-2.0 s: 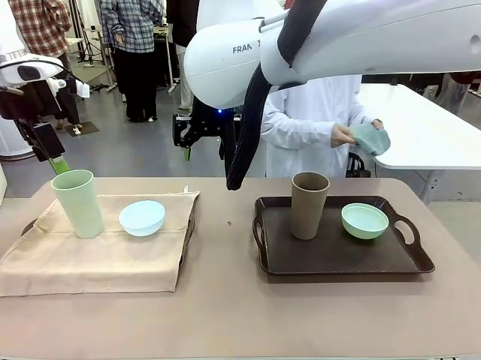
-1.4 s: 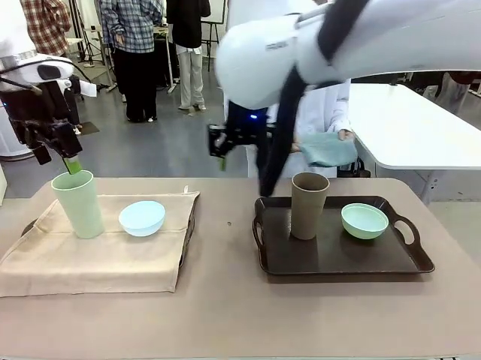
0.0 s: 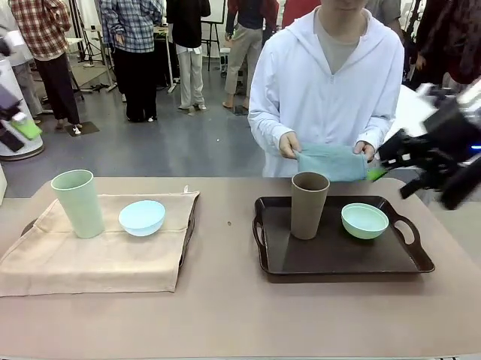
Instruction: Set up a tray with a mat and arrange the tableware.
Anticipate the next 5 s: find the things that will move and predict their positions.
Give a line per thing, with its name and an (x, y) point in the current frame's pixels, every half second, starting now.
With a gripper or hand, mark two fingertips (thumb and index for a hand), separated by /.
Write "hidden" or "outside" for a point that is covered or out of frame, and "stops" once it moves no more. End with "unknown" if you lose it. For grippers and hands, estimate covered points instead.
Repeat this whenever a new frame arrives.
teal cloth mat: (331, 162) (329, 163) (322, 158) (314, 153) (311, 147) (316, 141) (309, 148) (304, 154) (298, 153) (298, 154) (302, 156)
hand on the left: (300, 149)/(296, 156) (297, 149)/(294, 156) (291, 146)/(287, 153) (283, 141)/(280, 149) (281, 141)/(278, 148) (290, 139)/(289, 147) (301, 120)/(307, 133) (302, 119)/(298, 132) (297, 117)/(295, 129) (296, 119)/(295, 130) (291, 119)/(290, 130)
hand on the right: (356, 151)/(364, 157) (356, 151)/(362, 157) (348, 145)/(355, 152) (338, 137)/(346, 145) (332, 128)/(340, 135) (331, 114)/(339, 119) (311, 119)/(319, 121) (304, 119)/(310, 126) (302, 116)/(308, 127) (308, 120)/(311, 129) (320, 122)/(322, 130)
robot's left gripper: (39, 138)/(25, 149) outside outside outside outside outside (23, 113)/(11, 132) (81, 132)/(65, 131) (118, 161)/(115, 148) (120, 168)/(121, 156) (138, 175)/(143, 161)
robot's right gripper: (400, 193)/(369, 178) outside/(476, 139) outside outside outside outside outside (449, 178)/(417, 158) (432, 196)/(397, 183) (430, 198)/(395, 185) (421, 202)/(387, 190)

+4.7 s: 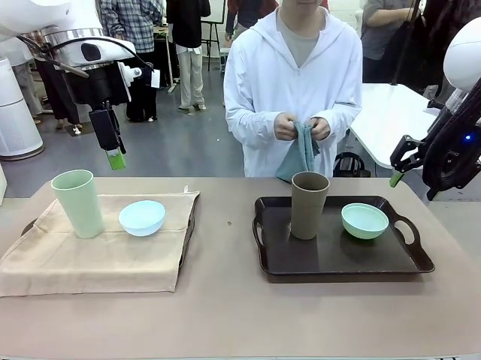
teal cloth mat: (298, 155) (304, 157) (308, 152) (310, 144) (301, 139) (298, 138) (294, 137) (304, 139) (306, 141) (295, 147) (300, 150)
hand on the left: (296, 119)/(295, 130) (288, 119)/(287, 130) (271, 123)/(270, 132) (252, 123)/(252, 130) (252, 99)/(252, 107) (283, 93)/(281, 100) (314, 86)/(310, 92) (297, 100)/(294, 105) (294, 99)/(290, 104) (303, 100)/(299, 104) (305, 101)/(300, 107)
hand on the right: (310, 121)/(312, 130) (326, 123)/(328, 130) (351, 121)/(350, 130) (373, 119)/(370, 130) (359, 122)/(355, 133) (336, 112)/(332, 121) (314, 102)/(310, 110) (327, 99)/(325, 104) (332, 101)/(329, 106) (313, 101)/(312, 108) (306, 102)/(303, 110)
robot's left gripper: (119, 168)/(120, 155) (165, 188)/(176, 172) (219, 205)/(231, 183) (238, 203)/(238, 181) (244, 200)/(244, 178) (262, 202)/(260, 180) (273, 217)/(272, 196) (275, 219)/(274, 198) (285, 222)/(284, 201) (297, 217)/(296, 196) (308, 220)/(307, 198)
robot's right gripper: (429, 198)/(394, 185) (412, 209)/(378, 197) (395, 217)/(364, 207) (389, 217)/(358, 206) (392, 215)/(361, 205) (401, 212)/(371, 204) (402, 224)/(372, 216) (399, 226)/(370, 217) (399, 225)/(370, 216) (396, 230)/(367, 222) (395, 231)/(366, 223)

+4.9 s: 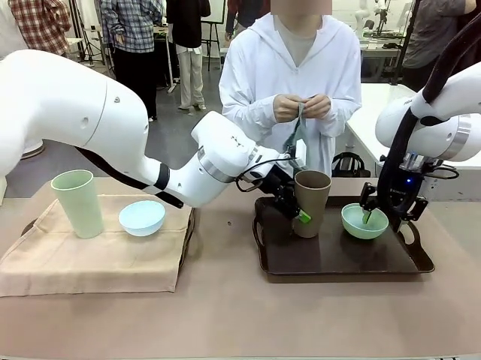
brown cup: (310, 203) (315, 202) (314, 196) (312, 188) (310, 174) (309, 137) (307, 141) stops
light green bowl: (365, 220) (365, 220) (365, 218) (367, 213) (374, 202) (408, 169) stops
teal cloth mat: (298, 149) (299, 150) (296, 146) (293, 141) (295, 134) (310, 122) (322, 182) (335, 220) (341, 235) (344, 244) (346, 250)
hand on the left: (307, 101)/(301, 106) (300, 102)/(297, 108) (282, 100)/(279, 106) (255, 97)/(253, 103) (233, 90)/(232, 97) (233, 74)/(235, 80) (256, 164)/(258, 172) (268, 215)/(271, 223) (267, 212)/(266, 221) (263, 199)/(257, 209) (261, 191)/(252, 202)
hand on the right: (307, 102)/(303, 110) (304, 103)/(301, 110) (317, 101)/(313, 109) (340, 96)/(335, 104) (364, 87)/(359, 96) (393, 63)/(390, 71) (404, 164)/(403, 172) (440, 218)/(433, 224) (424, 214)/(422, 220) (394, 198)/(399, 204) (377, 189)/(386, 194)
robot's left gripper: (306, 219)/(305, 197) (313, 218)/(312, 202) (313, 218)/(312, 202) (313, 212)/(312, 208) (309, 189)/(302, 171) (308, 162)/(298, 138) stops
robot's right gripper: (395, 231)/(366, 223) (382, 230)/(377, 229) (384, 230)/(376, 228) (381, 229)/(379, 228) (396, 208)/(394, 208) (435, 176)/(433, 175) stops

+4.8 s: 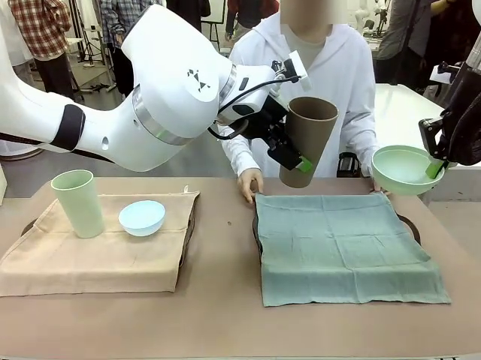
brown cup: (307, 141) (307, 141) (307, 141) (300, 159) (295, 198) (296, 207) (304, 211) stops
light green bowl: (407, 170) (407, 170) (407, 170) (391, 196) (375, 220) (371, 224) (366, 220) (364, 227) (362, 231) stops
robot's left gripper: (307, 165)/(297, 141) (307, 165)/(297, 141) (307, 165)/(297, 141) (303, 180)/(292, 159) (301, 219)/(292, 199) (298, 224)/(290, 205) (303, 234)/(299, 212) (309, 229)/(305, 207) (306, 232)/(302, 208) (300, 234)/(295, 210) (278, 241)/(272, 218)
robot's right gripper: (435, 177)/(433, 177) (435, 177)/(433, 177) (435, 177)/(433, 177) (414, 206)/(412, 206) (396, 232)/(394, 232) (394, 234)/(393, 233) (389, 229)/(388, 229) (385, 236)/(383, 236) (396, 239)/(373, 234) (397, 238)/(378, 233) (416, 230)/(385, 223)

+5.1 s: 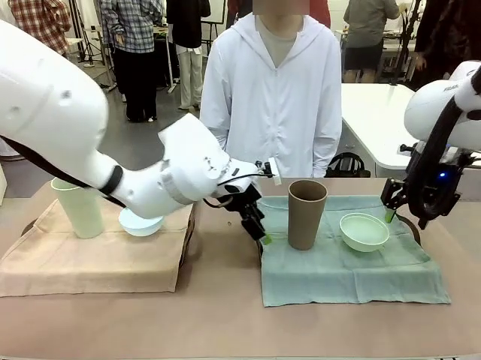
robot's left gripper: (270, 241)/(263, 218) (208, 217)/(190, 199) (207, 204)/(175, 189) (209, 206)/(179, 191) (209, 206)/(179, 191) (206, 204)/(176, 190) (125, 172)/(94, 172) (47, 160)/(23, 173) (16, 164)/outside (6, 164)/outside outside
robot's right gripper: (420, 228)/(389, 222) (436, 213)/(402, 208) (443, 201)/(407, 196) (441, 204)/(406, 200) (441, 204)/(406, 200) (442, 204)/(407, 200) (468, 205)/(433, 196) outside outside outside outside

